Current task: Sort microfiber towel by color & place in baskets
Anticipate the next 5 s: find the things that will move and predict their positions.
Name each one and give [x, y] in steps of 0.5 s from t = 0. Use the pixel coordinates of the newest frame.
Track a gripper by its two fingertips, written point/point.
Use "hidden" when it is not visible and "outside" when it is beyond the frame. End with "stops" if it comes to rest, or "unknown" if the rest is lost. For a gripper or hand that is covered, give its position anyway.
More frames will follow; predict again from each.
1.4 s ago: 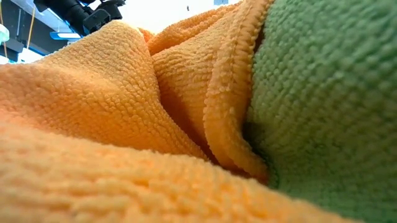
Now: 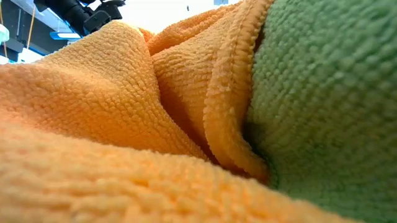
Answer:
black robot gripper: [127, 55]/[136, 48] [127, 55]/[136, 48] [127, 55]/[136, 48] [129, 54]/[138, 47] [132, 52]/[141, 45] [135, 50]/[145, 43] [129, 57]/[141, 48] [142, 54]/[154, 45] [143, 50]/[153, 41] [155, 41]/[163, 33] [169, 29]/[177, 24]

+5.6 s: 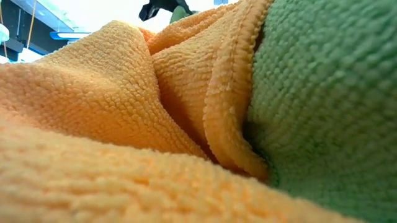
green microfiber towel: [185, 24] [190, 19] [195, 15] hidden hidden hidden hidden hidden hidden hidden hidden
black robot gripper: [187, 16]/[193, 14] [193, 10]/[200, 8] [199, 5]/[207, 3] [187, 5]/[193, 3] [161, 10]/[165, 6] [139, 14]/[141, 9] [129, 18]/[132, 13] [125, 19]/[127, 13] stops

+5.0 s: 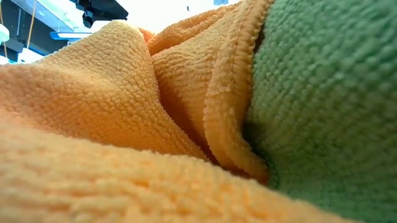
black robot gripper: [127, 20]/[128, 14] [127, 20]/[128, 14] [133, 22]/[135, 16] [139, 25]/[142, 18] [145, 18]/[147, 10] [146, 9]/[148, 1] [146, 11]/[148, 2] [145, 13]/[147, 5] [142, 17]/[145, 8] stops

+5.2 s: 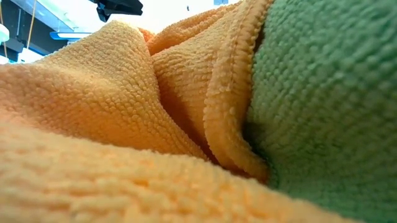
orange microfiber towel: hidden [228, 12] [188, 16] [185, 14] [182, 12] [136, 14] [91, 17] hidden hidden hidden hidden

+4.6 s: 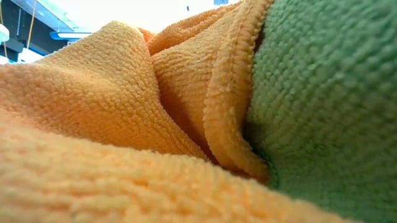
black robot gripper: outside outside outside outside outside outside outside outside [161, 25]/[162, 14] [160, 28]/[160, 18] [148, 34]/[151, 25]

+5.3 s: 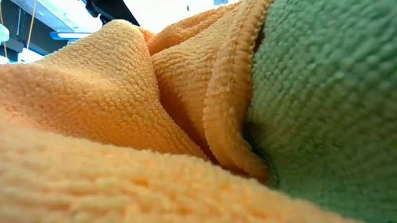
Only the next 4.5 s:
black robot gripper: [138, 36]/[141, 28] [122, 28]/[125, 19] [118, 30]/[125, 19] [118, 30]/[125, 19] [118, 30]/[125, 19] [120, 30]/[126, 19] [122, 30]/[128, 20] [122, 30]/[128, 20] [123, 30]/[129, 20] [125, 32]/[132, 23]

